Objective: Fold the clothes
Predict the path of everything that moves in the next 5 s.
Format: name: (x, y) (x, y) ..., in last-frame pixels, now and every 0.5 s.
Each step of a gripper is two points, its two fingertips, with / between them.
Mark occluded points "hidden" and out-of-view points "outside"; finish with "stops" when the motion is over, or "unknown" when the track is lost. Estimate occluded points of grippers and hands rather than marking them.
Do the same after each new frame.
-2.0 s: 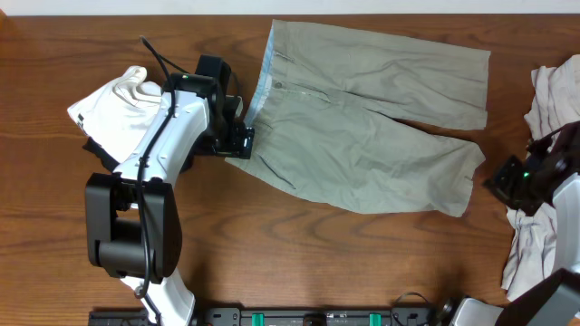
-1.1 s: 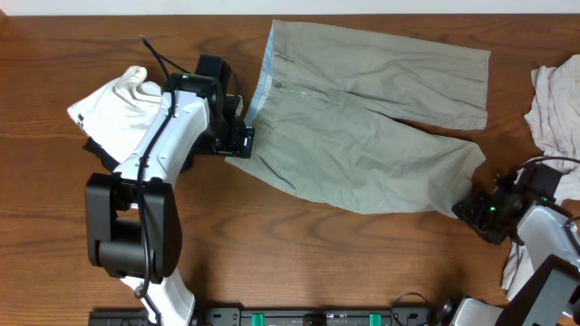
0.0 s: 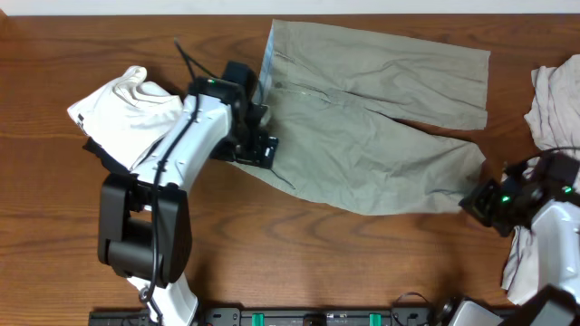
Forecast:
khaki shorts: (367, 119) (373, 121) (373, 123) (373, 123) (373, 123) (374, 123) (376, 127) (377, 130) (377, 130) (375, 132) (368, 140)
robot's left gripper: (241, 158)/(275, 165) (243, 178)/(275, 187) (243, 179)/(275, 188) (243, 179)/(274, 188) (243, 179)/(275, 188) (241, 181)/(272, 190) (226, 190)/(252, 196) (230, 181)/(257, 186) (280, 153)/(294, 158) (267, 167)/(278, 171) (256, 184)/(267, 188)
robot's right gripper: (463, 202)/(463, 202) (482, 206)/(482, 206) (468, 210)/(480, 221) (456, 224)/(471, 240) (464, 216)/(467, 220) (476, 217)/(476, 217) (492, 227)/(493, 228) (493, 200)/(502, 208) (467, 165)/(467, 165) (463, 175)/(463, 175) (473, 181)/(474, 182)

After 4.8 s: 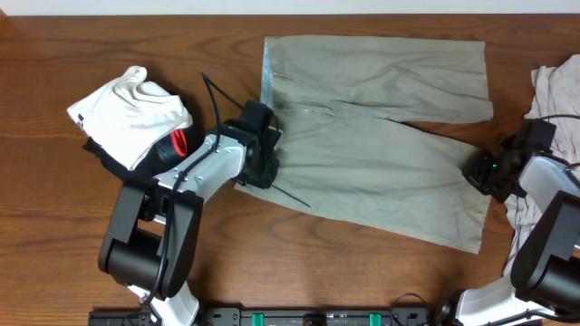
khaki shorts: (370, 138) (365, 144) (363, 146) (363, 146) (363, 146) (363, 146) (361, 146) (354, 145) stops
robot's left gripper: (260, 175)/(270, 179) (249, 150)/(278, 160) (252, 104)/(281, 111) (260, 108)/(282, 114) (264, 105)/(281, 110) (272, 106)/(273, 107) (265, 108)/(266, 108) (253, 111)/(254, 111) (253, 111)/(254, 111) (252, 114)/(253, 115) (240, 112)/(241, 112)
robot's right gripper: (469, 179)/(470, 179) (471, 168)/(479, 176) (440, 151)/(450, 159) (441, 152)/(451, 160) (442, 154)/(452, 161) (443, 157)/(453, 164) (446, 158)/(456, 165) (456, 167)/(466, 174) (476, 128)/(478, 129) (471, 151)/(472, 152) (475, 160)/(477, 162)

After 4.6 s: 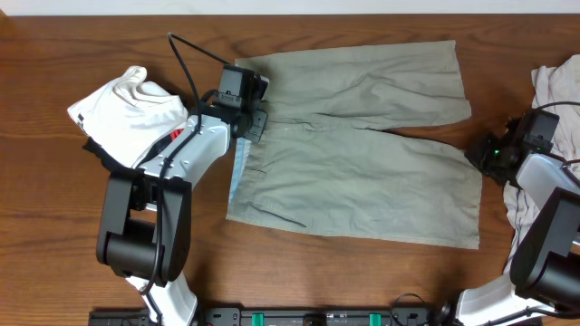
khaki shorts: (353, 145) (353, 145) (353, 145) (353, 145) (353, 145) (353, 145) (353, 146) (352, 146) (351, 147) (343, 156) (336, 172)
robot's left gripper: (251, 117)/(252, 118) (233, 115)/(240, 117) (201, 111)/(236, 119) (210, 169)/(243, 171) (221, 219)/(253, 213) (243, 214)/(246, 214) (242, 213)/(243, 212) (242, 212)/(243, 212) (241, 217)/(242, 216) (236, 219)/(237, 219) (219, 229)/(220, 229)
robot's right gripper: (472, 154)/(472, 155) (473, 156)/(481, 164) (501, 142)/(517, 163) (486, 175)/(502, 197) (463, 193)/(487, 215) (462, 198)/(487, 219) (458, 209)/(489, 234) (453, 235)/(475, 258) (471, 241)/(471, 241) (509, 210)/(509, 210) (526, 202)/(526, 202)

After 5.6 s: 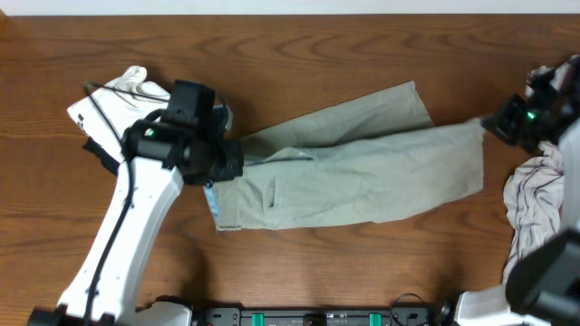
khaki shorts: (344, 169) (328, 161) (323, 160) (319, 161) stops
robot's left gripper: (238, 166)/(239, 166) (220, 154)/(221, 154) (207, 160)/(210, 160) (171, 164)/(212, 161) (192, 157)/(200, 156) (203, 156)/(204, 156) (205, 152)/(206, 152) stops
robot's right gripper: (483, 121)/(483, 121) (434, 93)/(434, 93) (424, 96)/(424, 96) (420, 89)/(436, 103) (422, 117)/(424, 119) (362, 137)/(362, 137) (344, 99)/(344, 99) (350, 140)/(350, 140) (335, 151)/(335, 151) (332, 96)/(332, 96) (384, 109)/(389, 110)

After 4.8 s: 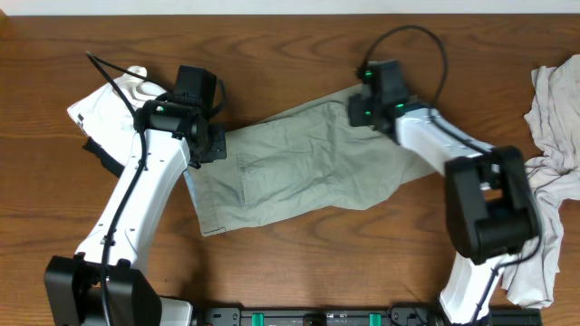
khaki shorts: (317, 160) (317, 160) (316, 155) (316, 155) (324, 154) (356, 158) (356, 160) stops
robot's left gripper: (205, 150)/(206, 150) (205, 149)/(207, 149) (205, 149)/(207, 149) (210, 147)/(219, 147) (230, 149)/(253, 150) (266, 142)/(272, 144) (234, 142)/(235, 143) (241, 119)/(249, 119) (287, 183)/(291, 184) (283, 202)/(287, 202) (283, 204)/(286, 204)
robot's right gripper: (356, 106)/(360, 106) (394, 126)/(394, 126) (378, 81)/(378, 81) (385, 126)/(386, 126) (406, 140)/(406, 140) (434, 155)/(434, 155) (436, 162)/(436, 162) (428, 125)/(428, 125) (348, 142)/(348, 142) (326, 149)/(326, 149) (371, 111)/(371, 111)

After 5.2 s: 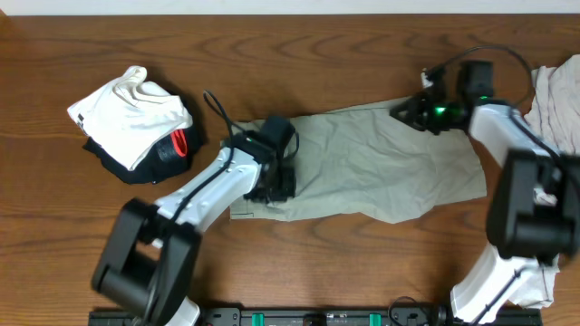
khaki shorts: (356, 163) (356, 164) (356, 166) (357, 171) (357, 172) (357, 173) (353, 177) (347, 179) (343, 180) stops
robot's left gripper: (284, 195)/(289, 194) (308, 137)/(315, 138) (297, 146)/(304, 148) (267, 138)/(275, 139) (268, 140)/(279, 141) (320, 197)/(325, 199) (302, 212)/(304, 212) (293, 212)/(296, 212) (271, 185)/(295, 185) (212, 185)/(242, 179) (203, 191)/(236, 185)
robot's right gripper: (391, 112)/(391, 112) (376, 158)/(376, 158) (369, 202)/(369, 202) (390, 215)/(390, 215) (395, 169)/(397, 169) (409, 151)/(412, 152) (416, 149)/(419, 150) (439, 130)/(442, 132) (450, 115)/(468, 127) (451, 117)/(469, 130) (450, 120)/(467, 132)

